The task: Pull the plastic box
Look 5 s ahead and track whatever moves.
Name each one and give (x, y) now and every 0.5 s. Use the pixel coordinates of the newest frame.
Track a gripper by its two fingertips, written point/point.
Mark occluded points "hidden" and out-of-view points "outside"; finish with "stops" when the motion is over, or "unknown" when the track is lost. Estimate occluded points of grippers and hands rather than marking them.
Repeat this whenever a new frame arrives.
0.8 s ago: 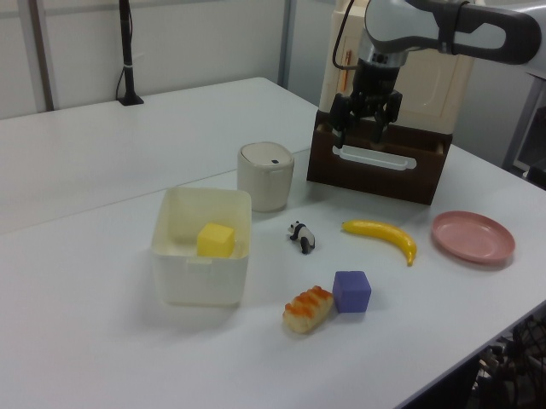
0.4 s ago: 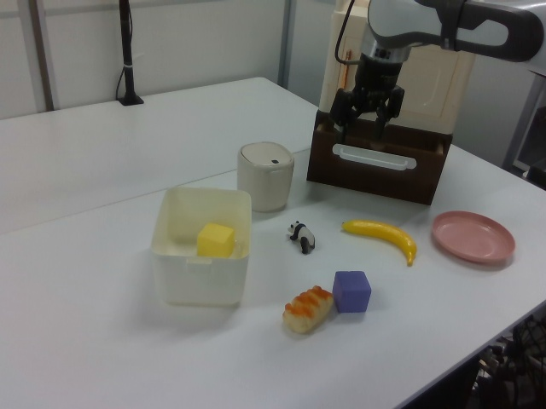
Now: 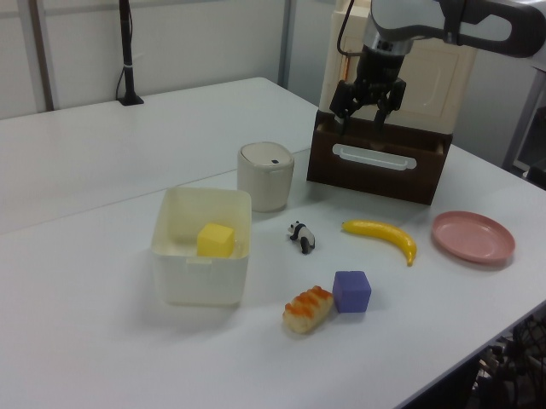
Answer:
gripper: (376, 130)/(341, 134) (373, 133)/(339, 138) (370, 134)/(336, 138) (334, 139)/(301, 145) (277, 164)/(256, 182) (261, 187)/(254, 211) (247, 207)/(242, 233) (248, 210)/(245, 237) (245, 210)/(242, 237) (241, 209)/(238, 237) (239, 216)/(238, 245)

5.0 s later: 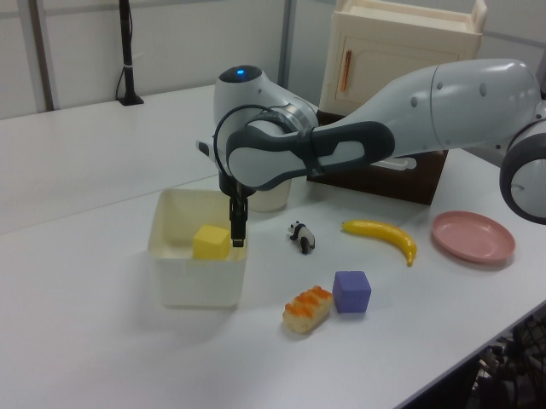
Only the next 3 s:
translucent white plastic box: (199, 248) (211, 249) (237, 251) (256, 251) stops
yellow cube: (212, 244) (220, 244) (243, 245) (260, 245) stops
gripper: (239, 216)/(238, 244) (246, 218)/(246, 247) (272, 226)/(276, 254) (293, 217)/(297, 245) (337, 171)/(314, 190) (372, 147)/(338, 154) (373, 149)/(338, 156)

